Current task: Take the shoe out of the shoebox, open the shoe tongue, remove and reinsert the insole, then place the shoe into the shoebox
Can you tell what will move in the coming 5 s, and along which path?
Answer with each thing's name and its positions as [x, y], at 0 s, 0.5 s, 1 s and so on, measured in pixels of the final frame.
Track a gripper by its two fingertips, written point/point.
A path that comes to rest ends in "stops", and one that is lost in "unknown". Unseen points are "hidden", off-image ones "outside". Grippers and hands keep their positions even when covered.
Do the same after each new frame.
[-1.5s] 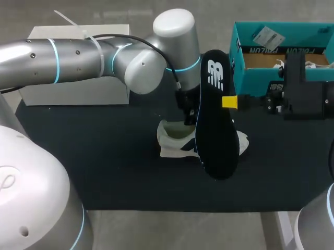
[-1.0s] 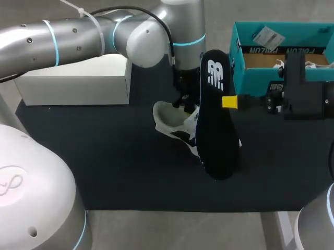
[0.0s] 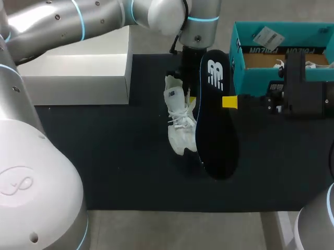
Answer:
white sneaker: [183, 117] [183, 118] [183, 120] [185, 122] [188, 124] stops
black and blue insole: [217, 117] [217, 117] [217, 117] [217, 117] [217, 117] [217, 117] [217, 117] [217, 117] [219, 118] [252, 101] [283, 82]
robot's left gripper: [188, 103]/[187, 103] [189, 106]/[188, 106] [191, 106]/[190, 106] [193, 111]/[192, 111] [195, 114]/[194, 114] [200, 119]/[195, 117] [210, 112]/[187, 108] [217, 90]/[192, 94] [226, 62]/[201, 74] [228, 40]/[206, 60] [223, 29]/[207, 54]
robot's right gripper: [223, 103]/[223, 103] [223, 103]/[223, 103] [223, 103]/[223, 103] [223, 103]/[223, 103] [223, 103]/[223, 103] [223, 103]/[223, 103] [223, 103]/[223, 103] [223, 103]/[223, 103] [223, 103]/[223, 103] [255, 90]/[255, 90] [293, 63]/[294, 64]

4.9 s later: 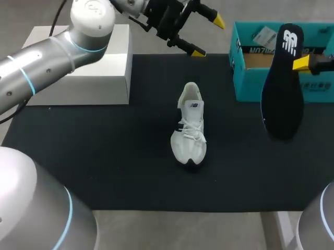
black and blue insole: [284, 84] [279, 72] [274, 59] [269, 47] [264, 35] [258, 26] [251, 33] [246, 38] [246, 40] [243, 40] [233, 41]
robot's left gripper: [224, 29]/[207, 54] [221, 31]/[210, 57] [223, 34]/[214, 60] [222, 34]/[213, 61] [228, 28]/[222, 54] [230, 25]/[226, 51] [238, 27]/[235, 53] [242, 26]/[240, 50] [242, 40]/[241, 45] [242, 45]/[242, 46] [231, 41]/[230, 42]
robot's right gripper: [292, 68]/[292, 68] [286, 46]/[286, 47] [275, 29]/[276, 30] [276, 28]/[276, 28] [272, 14]/[273, 14] [267, 10]/[267, 11] [256, 15]/[256, 16] [247, 20]/[247, 21] [246, 22]/[247, 22] [246, 14]/[248, 25] [262, 10]/[263, 36]

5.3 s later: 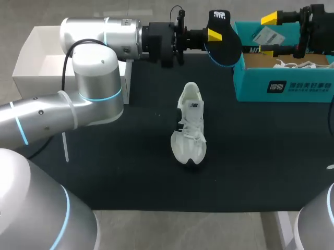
black and blue insole: [223, 40] [217, 41] [211, 43] [206, 40] [200, 34] [199, 36] [198, 39] [201, 50] [201, 55] [200, 54] [205, 54]
robot's left gripper: [221, 40]/[221, 41] [214, 40]/[214, 41] [209, 41]/[209, 43] [206, 37]/[206, 38] [197, 26]/[197, 27] [197, 29]/[196, 29] [197, 27]/[197, 28] [200, 37]/[200, 36] [201, 41]/[201, 40] [201, 43]/[201, 42] [205, 42]/[205, 41]

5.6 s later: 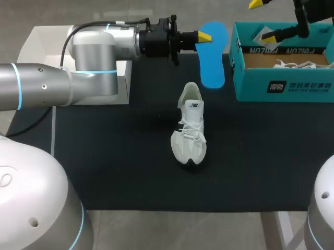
black and blue insole: [212, 54] [214, 51] [218, 48] stops
robot's left gripper: [211, 41]/[211, 40] [214, 42]/[214, 41] [216, 35]/[216, 34] stops
robot's right gripper: [250, 9]/[260, 37] outside/[252, 22] [215, 6]/[243, 20] [208, 14]/[240, 22] [206, 17]/[238, 21] [202, 16]/[235, 20] [203, 16]/[235, 21] [203, 16]/[235, 21] [203, 16]/[235, 21] [204, 13]/[236, 21] [228, 19]/[255, 30]

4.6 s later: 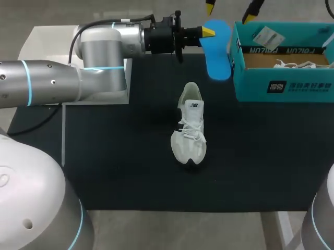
black and blue insole: [217, 49] [217, 49] [217, 49] [217, 49] [217, 49] [217, 48] [215, 44] [213, 39] [211, 34] [212, 30] [213, 25]
robot's left gripper: [215, 36]/[215, 35] [215, 36]/[215, 35] [215, 36]/[215, 35] [215, 36]/[215, 35] [214, 36]/[215, 35] [215, 36]/[215, 35] [212, 33]/[212, 32] [211, 33]/[211, 33] [210, 25]/[210, 25] [210, 26]/[210, 26] [211, 22]/[211, 23]
robot's right gripper: [208, 14]/[239, 23] [233, 20]/[258, 32] [245, 24]/[265, 43] [250, 17]/[262, 39] [252, 26]/[254, 50] stops

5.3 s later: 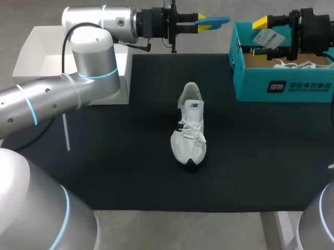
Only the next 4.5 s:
black and blue insole: [213, 22] [212, 32] [216, 32] [221, 34] [227, 33] [230, 31] [231, 29] [233, 26] [236, 23] [238, 21]
robot's left gripper: [211, 23]/[211, 24] [211, 33]/[211, 34] [213, 33]/[213, 34] [219, 36]/[219, 37] [226, 36]/[226, 36] [228, 35]/[228, 36] [218, 28]/[217, 43] [182, 24]/[178, 47] [145, 37]/[136, 61] [121, 39]/[110, 61]
robot's right gripper: [252, 28]/[253, 52] [252, 28]/[253, 52] [251, 23]/[252, 47] [239, 25]/[240, 42] [233, 30]/[234, 39] [230, 35]/[231, 36] [232, 34]/[232, 35] [235, 31]/[235, 32] [236, 28]/[236, 29] [239, 24]/[239, 25]

